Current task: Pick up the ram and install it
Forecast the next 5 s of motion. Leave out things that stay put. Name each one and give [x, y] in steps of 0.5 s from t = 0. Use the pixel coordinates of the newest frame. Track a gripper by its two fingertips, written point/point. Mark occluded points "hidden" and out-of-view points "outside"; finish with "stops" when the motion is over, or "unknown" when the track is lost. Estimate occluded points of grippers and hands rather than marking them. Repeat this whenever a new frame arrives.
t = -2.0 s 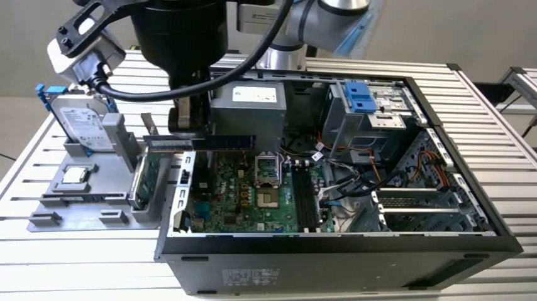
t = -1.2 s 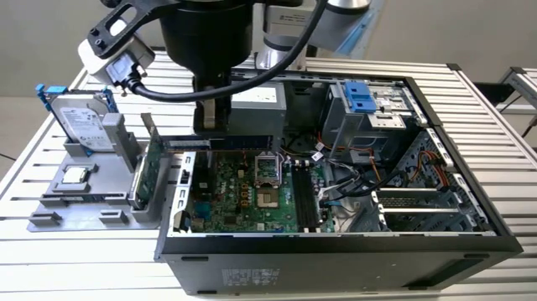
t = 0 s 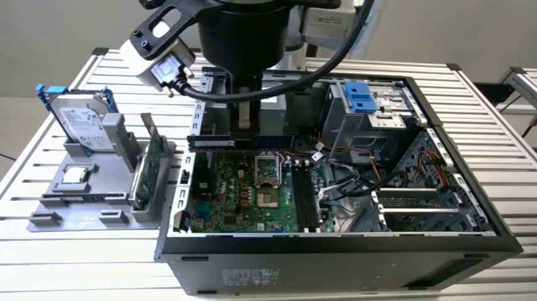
RAM stick: [242, 143] [251, 143] [261, 143] [270, 143] [279, 143] [289, 143] [298, 143] [307, 143] [315, 143] [321, 143] [325, 143]
gripper: [242, 144]/[242, 144] [254, 145]/[254, 145] [263, 145]/[263, 145] [271, 145]/[271, 145] [280, 145]/[280, 145] [289, 145]/[289, 145] [298, 145]/[298, 145] [307, 145]/[307, 145] [315, 145]/[315, 145] [321, 145]/[321, 145] [324, 145]/[324, 145]

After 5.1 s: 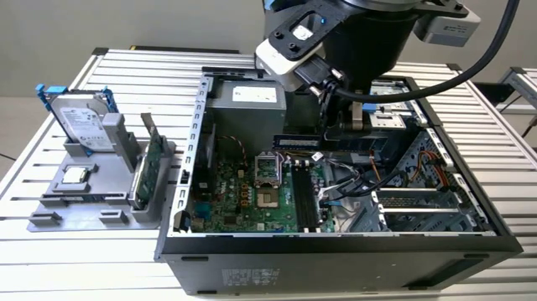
RAM stick: [326, 143] [329, 142] [333, 142] [338, 142] [340, 142] [342, 142] stops
gripper: [325, 145]/[325, 145] [328, 145]/[328, 145] [332, 145]/[332, 145] [338, 145]/[338, 145] [344, 145]/[344, 145] stops

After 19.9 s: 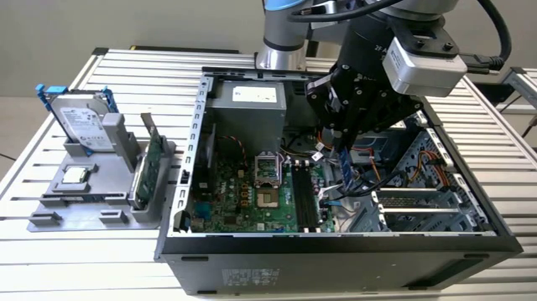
RAM stick: [343, 152] [345, 152] [347, 152] [351, 152] [355, 152] [354, 152] [353, 153] [352, 153] [351, 153] stops
gripper: [340, 148]/[340, 148] [342, 147]/[342, 147] [345, 147]/[345, 147] [350, 147]/[350, 147] [352, 148]/[352, 148] [352, 149]/[352, 149] [351, 149]/[351, 149] [350, 150]/[350, 150] [349, 149]/[349, 149] stops

